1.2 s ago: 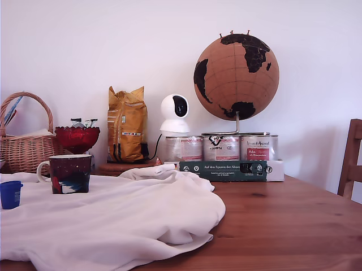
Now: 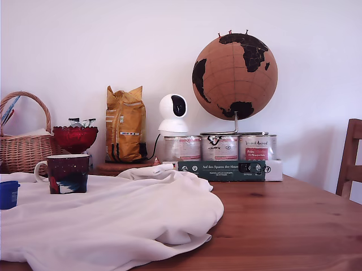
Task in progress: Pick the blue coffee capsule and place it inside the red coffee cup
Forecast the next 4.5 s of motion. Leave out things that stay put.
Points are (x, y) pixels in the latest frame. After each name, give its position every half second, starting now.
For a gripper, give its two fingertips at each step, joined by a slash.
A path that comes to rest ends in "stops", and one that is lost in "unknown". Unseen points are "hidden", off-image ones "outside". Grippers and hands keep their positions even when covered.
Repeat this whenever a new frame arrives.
blue coffee capsule: (10, 195) (10, 195) (10, 195) (10, 195) (14, 169) (22, 140) (43, 144) (64, 147) hidden hidden
black robot gripper: outside outside (11, 191)/(3, 163) (26, 198)/(20, 186) (34, 173)/(29, 166) (39, 142)/(36, 136) (59, 143)/(59, 129) (80, 143)/(81, 122) (74, 115)/(75, 91) (48, 62)/(42, 33)

